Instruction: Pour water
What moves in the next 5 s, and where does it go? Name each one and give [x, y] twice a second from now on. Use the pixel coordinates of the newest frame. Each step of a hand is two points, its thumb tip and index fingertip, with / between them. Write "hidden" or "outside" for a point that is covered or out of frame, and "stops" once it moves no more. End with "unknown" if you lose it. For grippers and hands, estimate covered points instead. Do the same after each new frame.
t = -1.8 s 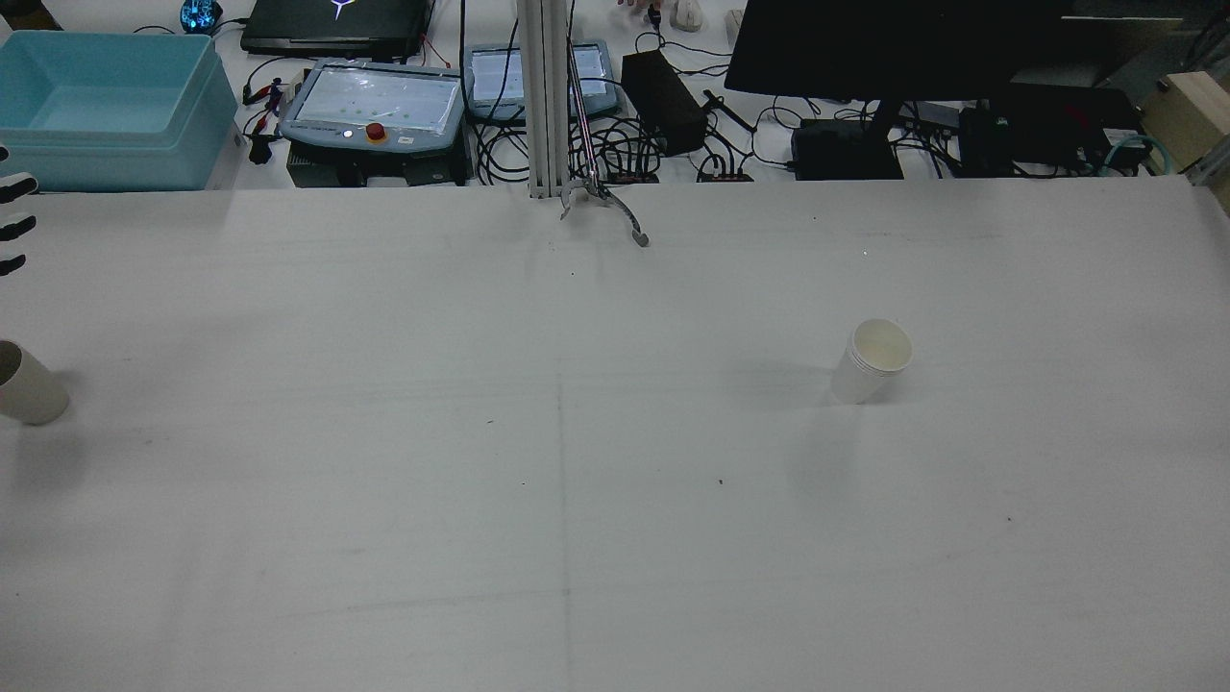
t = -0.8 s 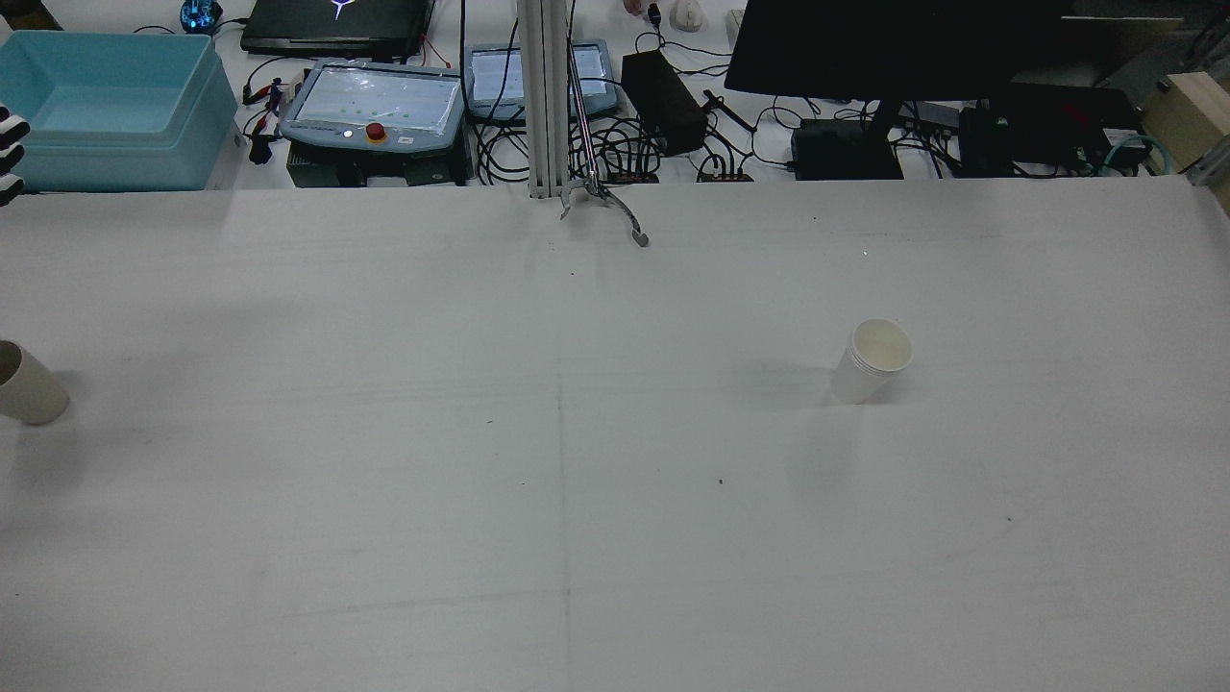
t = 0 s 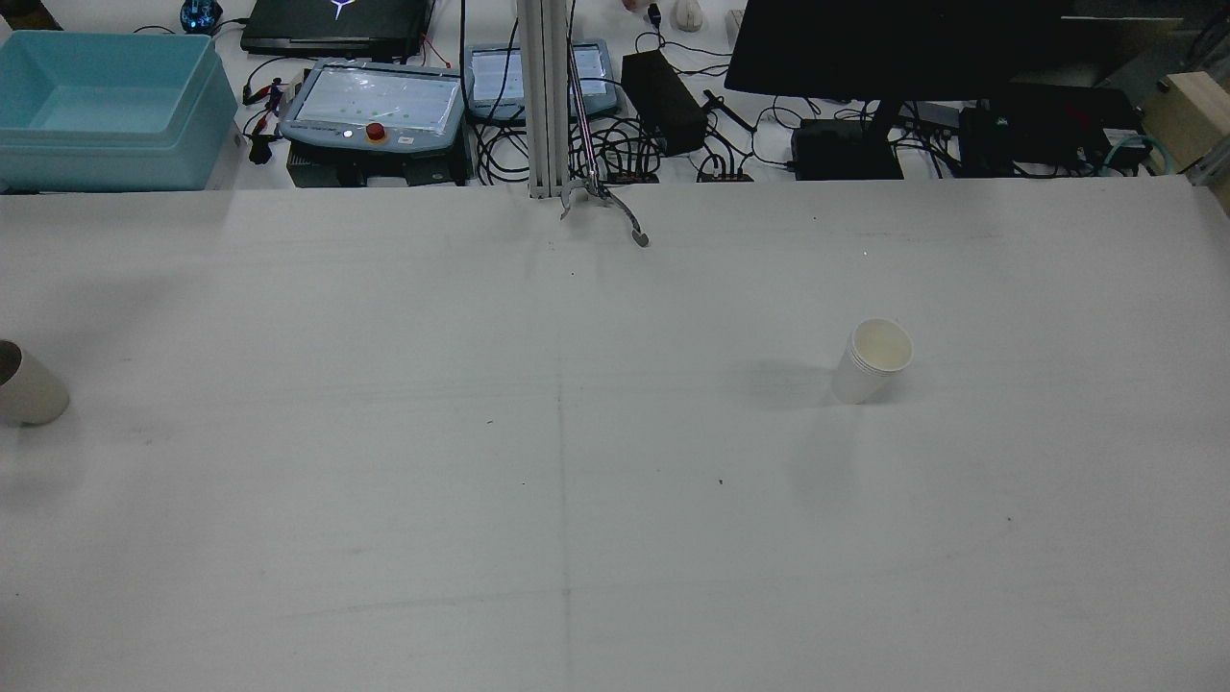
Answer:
beige paper cup: [25, 383] [25, 383] [25, 383] [25, 383] [25, 383] [25, 383] [25, 383] [25, 383] [19, 387] [4, 405] hidden
left robot hand: outside outside outside outside [0, 369]/[10, 286] [0, 379]/[30, 293] [0, 389]/[49, 304] [0, 396]/[58, 333] [0, 400]/[42, 364] [0, 412]/[22, 377] [0, 400]/[10, 359]

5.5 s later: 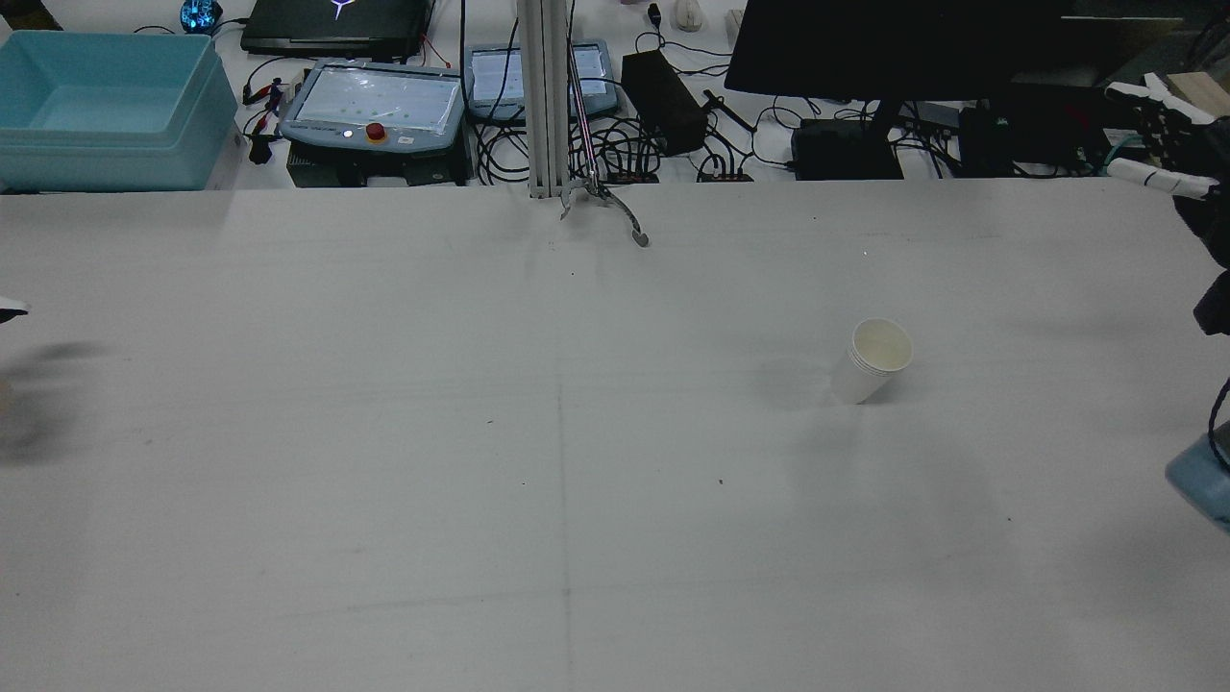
white paper cup: [871, 361] [871, 361] [871, 361] [871, 361] [868, 361] [867, 359] [868, 360] [875, 366] [882, 371] [892, 358] [903, 336]
right robot hand: [1109, 167]/[1107, 86] [961, 280]/[967, 188] [924, 325]/[937, 238] [888, 371]/[907, 288] [863, 387]/[882, 303] [851, 390]/[870, 307] [846, 388]/[863, 312] [850, 388]/[863, 326] [853, 388]/[863, 340] [856, 367]/[867, 328] [867, 342]/[877, 305]

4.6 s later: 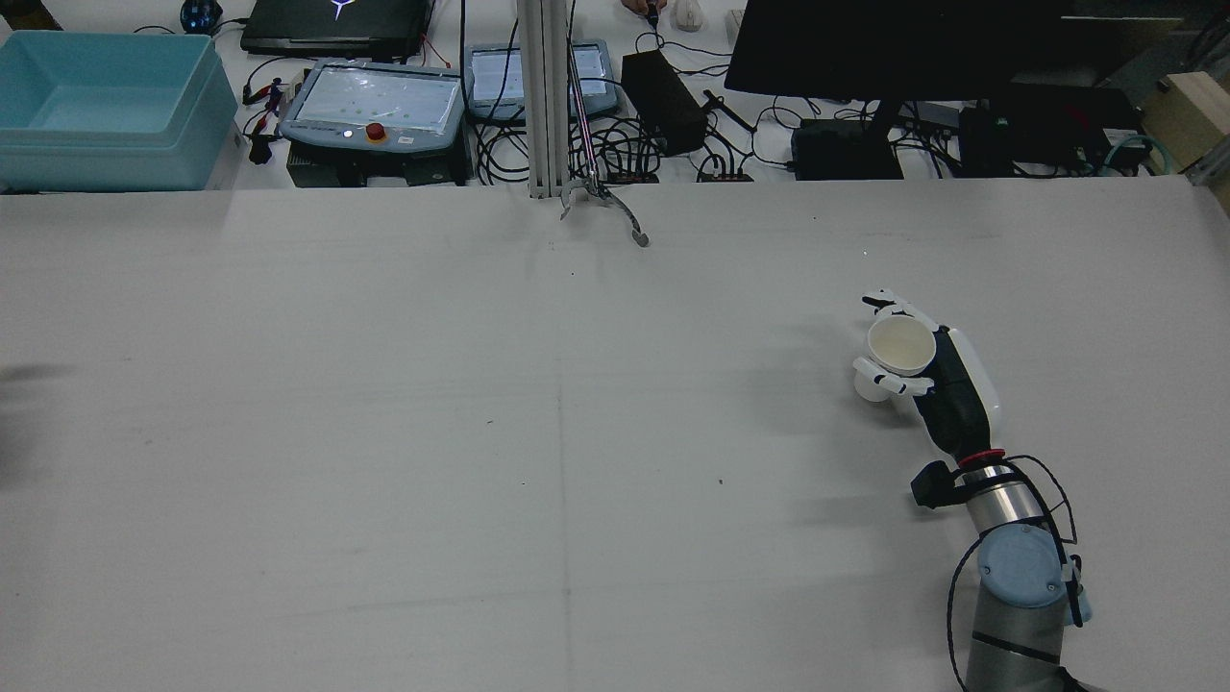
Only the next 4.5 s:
beige paper cup: hidden [83, 329] [246, 339] [484, 388] [563, 436] [594, 446] [601, 442] [597, 438] [588, 432] [416, 341]
white paper cup: [894, 356] [905, 332] [908, 320] [909, 310] [864, 251] [781, 226] [742, 251] [739, 282] [740, 308] [865, 210]
left robot hand: outside [94, 359]/[125, 304] [259, 375]/[289, 320] [496, 434]/[525, 378] [574, 488]/[604, 430] [603, 498]/[634, 439] [611, 492]/[642, 432] [607, 488]/[638, 428] [598, 481]/[629, 422] [431, 378]/[455, 327]
right robot hand: [857, 363]/[869, 325] [868, 339]/[878, 302] [872, 325]/[881, 289] [872, 315]/[881, 281] [817, 271]/[833, 214] [729, 265]/[744, 168] [694, 299]/[708, 185] [698, 332]/[714, 220] [705, 360]/[724, 251] [806, 246]/[836, 161]

